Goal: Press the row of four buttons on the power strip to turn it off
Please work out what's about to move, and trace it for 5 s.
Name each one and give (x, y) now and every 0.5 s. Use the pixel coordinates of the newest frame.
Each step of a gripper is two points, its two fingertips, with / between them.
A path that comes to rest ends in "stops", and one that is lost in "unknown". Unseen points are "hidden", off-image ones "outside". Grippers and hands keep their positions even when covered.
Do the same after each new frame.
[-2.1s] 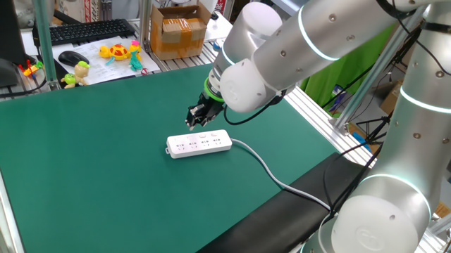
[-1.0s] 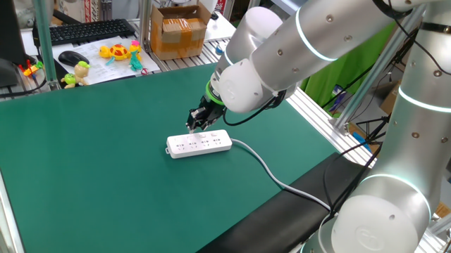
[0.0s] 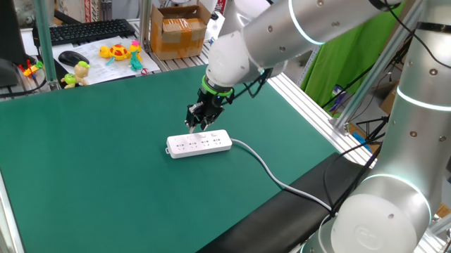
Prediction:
gripper: (191, 131)/(201, 129) (191, 132)/(201, 130) (190, 133)/(200, 131) (189, 135)/(199, 132) (189, 135)/(199, 133) (186, 136)/(196, 134) (181, 139)/(191, 137) (178, 142)/(188, 139) stops

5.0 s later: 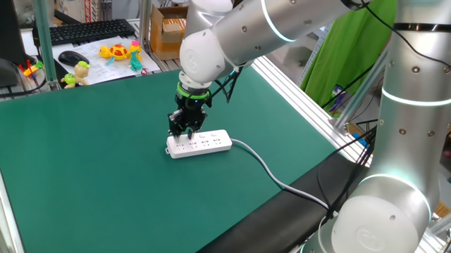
gripper: (177, 142)/(187, 139) (177, 143)/(188, 140) (178, 143)/(188, 140) (178, 143)/(189, 140) (180, 144)/(190, 140) (180, 143)/(190, 140) (181, 142)/(191, 139) (185, 140)/(195, 136) (188, 137)/(197, 133) (189, 133)/(197, 129) (189, 132)/(198, 127)

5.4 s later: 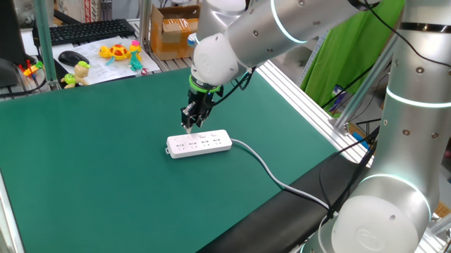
gripper: (189, 132)/(197, 127) (189, 131)/(198, 127) (188, 130)/(198, 127) (187, 130)/(197, 129) (183, 131)/(194, 132) (179, 132)/(190, 134) stops

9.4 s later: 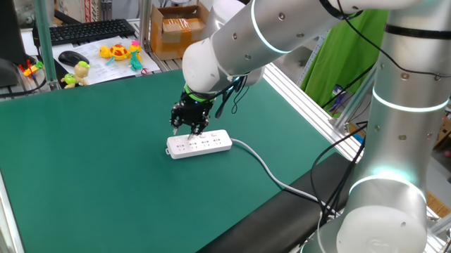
gripper: (176, 134)/(187, 138) (176, 135)/(187, 139) (177, 136)/(188, 140) (177, 134)/(188, 138) (176, 134)/(188, 138) (177, 134)/(188, 138) (179, 132)/(191, 135) (178, 133)/(190, 134) (179, 134)/(191, 133) (184, 132)/(195, 130) (186, 131)/(197, 128)

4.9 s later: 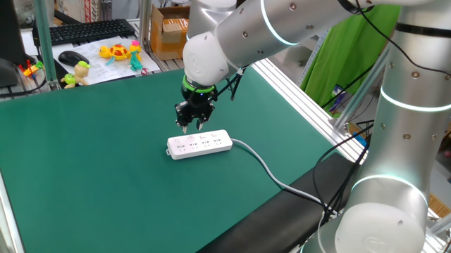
gripper: (185, 131)/(196, 129) (188, 131)/(198, 127) (192, 131)/(201, 126) (197, 136)/(205, 131) (198, 135)/(207, 132) (197, 134)/(207, 133) (193, 134)/(205, 135) (189, 135)/(200, 138) stops

